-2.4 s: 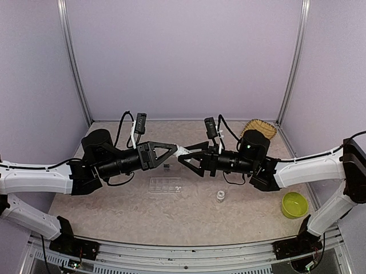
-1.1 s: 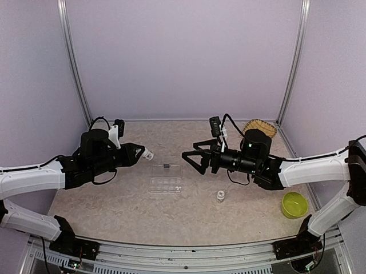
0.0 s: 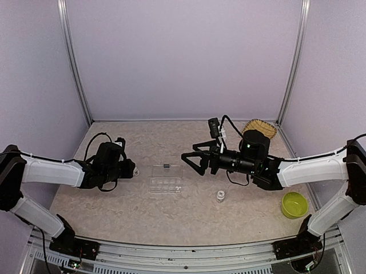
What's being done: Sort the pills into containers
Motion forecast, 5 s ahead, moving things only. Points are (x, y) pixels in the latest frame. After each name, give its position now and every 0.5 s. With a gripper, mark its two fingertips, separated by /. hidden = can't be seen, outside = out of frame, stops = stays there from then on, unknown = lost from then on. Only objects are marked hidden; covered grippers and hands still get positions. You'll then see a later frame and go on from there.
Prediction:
clear plastic pill organizer: (166, 179) (166, 179) (166, 179) (167, 179) (171, 179) (179, 178) (189, 178) (188, 179) hidden hidden hidden
robot's left gripper: (127, 165)/(133, 165) (129, 168)/(136, 168) (126, 162)/(142, 161) (136, 173)/(152, 173) (146, 186)/(163, 187) (162, 188)/(179, 189) (182, 190)/(199, 193) (196, 178)/(212, 186) (209, 183)/(223, 193) (213, 187)/(226, 198) (213, 190)/(223, 199)
robot's right gripper: (183, 156)/(194, 147) (183, 155)/(194, 146) (183, 156)/(194, 147) (184, 156)/(195, 147) (189, 157)/(200, 149) (196, 155)/(208, 148) (206, 155)/(221, 147) (224, 153)/(241, 149) (232, 151)/(251, 149) (233, 152)/(251, 152) (233, 154)/(252, 154)

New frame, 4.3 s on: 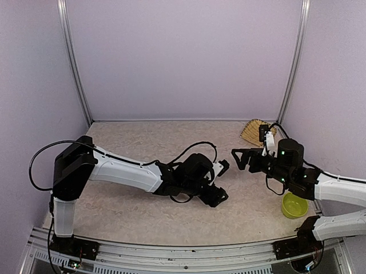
small white pill bottle: hidden hidden (220, 196) hidden hidden (227, 192) (234, 186) (234, 186) (234, 186) (233, 187) (230, 185)
robot's left gripper: (214, 187)/(227, 198) (213, 190)/(223, 199) (214, 191)/(223, 198) (218, 191)/(225, 198) (220, 192)/(226, 197) (222, 192)/(226, 196) (219, 189)/(228, 197) (219, 183)/(231, 194) (202, 178)/(216, 187) (201, 173)/(215, 182) (197, 173)/(212, 187)
robot's right gripper: (233, 151)/(251, 150) (233, 154)/(252, 154) (234, 155)/(252, 155) (234, 155)/(252, 154) (234, 155)/(252, 155) (234, 155)/(252, 155) (235, 156)/(253, 156) (232, 168)/(250, 169) (228, 181)/(241, 180) (232, 189)/(237, 188) (231, 188)/(235, 187)

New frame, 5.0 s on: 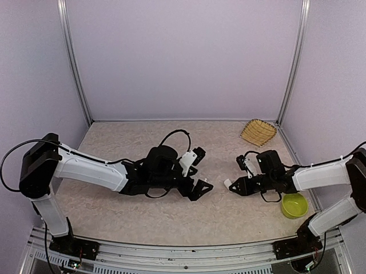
small white pill bottle: (230, 185) (222, 181) (213, 183) (210, 190) (210, 193) (209, 192) (206, 184) (203, 176) (201, 179) (201, 182) (201, 186)
robot's left gripper: (197, 173)/(212, 188) (200, 177)/(206, 205) (206, 180)/(208, 205) (211, 182)/(211, 198) (210, 186)/(210, 196) (210, 187)/(211, 196) (207, 182)/(209, 191) (200, 166)/(204, 174) (206, 176)/(209, 186) (209, 181)/(212, 192) (207, 181)/(210, 191)
robot's right gripper: (230, 187)/(234, 187) (224, 175)/(227, 173) (214, 188)/(216, 186) (212, 193)/(213, 191) (212, 194)/(213, 192) (211, 193)/(213, 190) (213, 190)/(217, 183) (221, 182)/(223, 172) (215, 177)/(210, 177) (206, 182)/(198, 184) (203, 185)/(194, 187)

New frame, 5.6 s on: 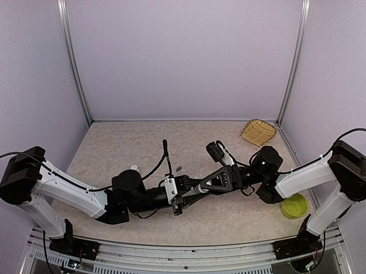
small white pill bottle: (202, 187) (200, 182) (205, 184) (207, 183) (207, 183) (207, 183) (207, 183) hidden (196, 182) (189, 185) (192, 191)
robot's left gripper: (206, 182)/(209, 192) (199, 175)/(208, 197) (203, 179)/(209, 192) (202, 177)/(211, 196) (202, 177)/(210, 193) (204, 179)/(209, 189) (205, 178)/(210, 189) (206, 180)/(210, 188) (194, 174)/(198, 182) (194, 180)/(195, 191) (197, 186)/(198, 197)
robot's right gripper: (201, 185)/(195, 188) (195, 181)/(194, 181) (196, 187)/(200, 186) (198, 185)/(202, 184) (199, 185)/(202, 184) (198, 185)/(201, 183) (199, 185)/(201, 183) (198, 185)/(202, 182) (217, 185)/(212, 178) (216, 187)/(202, 183) (206, 191)/(190, 188)

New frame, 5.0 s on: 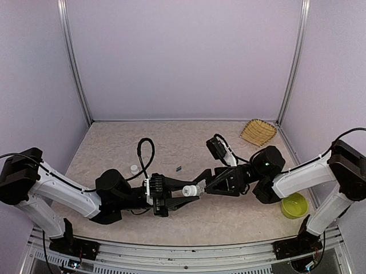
small white pill bottle: (192, 191) (191, 192) (190, 190) (189, 192) (189, 193) (189, 192) (194, 180) (198, 184) (199, 186) (200, 187) (202, 189)
robot's left gripper: (197, 186)/(198, 196) (197, 187)/(198, 198) (194, 182)/(195, 193) (195, 188)/(195, 199) (195, 189)/(195, 200) (195, 180)/(195, 205) (178, 165)/(184, 197) (187, 170)/(191, 199) (193, 178)/(194, 199) (195, 183)/(195, 191) (197, 185)/(198, 193)
robot's right gripper: (207, 190)/(190, 188) (196, 193)/(188, 194) (197, 195)/(188, 197) (197, 196)/(187, 198) (196, 196)/(188, 198) (195, 195)/(189, 196) (199, 185)/(195, 180) (200, 190)/(198, 184) (201, 192)/(199, 185) (201, 193)/(199, 186) (201, 199)/(199, 191)

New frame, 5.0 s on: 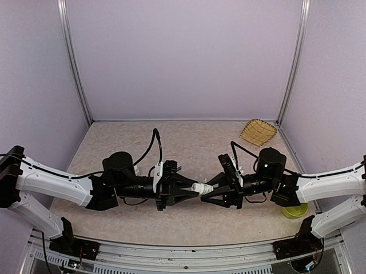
small white pill bottle: (202, 189) (202, 191) (204, 187) (203, 182) (201, 180) (200, 178) (205, 176) (213, 165) (204, 176) (201, 179) (201, 177)
robot's left gripper: (197, 185)/(198, 193) (198, 187)/(198, 195) (199, 184)/(200, 191) (197, 169)/(205, 193) (203, 165)/(206, 197) (205, 166)/(204, 200) (204, 166)/(204, 200) (203, 171)/(202, 206) (200, 165)/(202, 199) (210, 171)/(209, 207) (210, 169)/(211, 204)
robot's right gripper: (201, 199)/(199, 191) (202, 199)/(200, 189) (203, 195)/(202, 187) (204, 188)/(204, 180) (198, 189)/(197, 182) (199, 185)/(198, 178) (203, 183)/(203, 176) (212, 171)/(212, 165) (205, 183)/(205, 175) (197, 188)/(197, 180) (200, 184)/(200, 177)

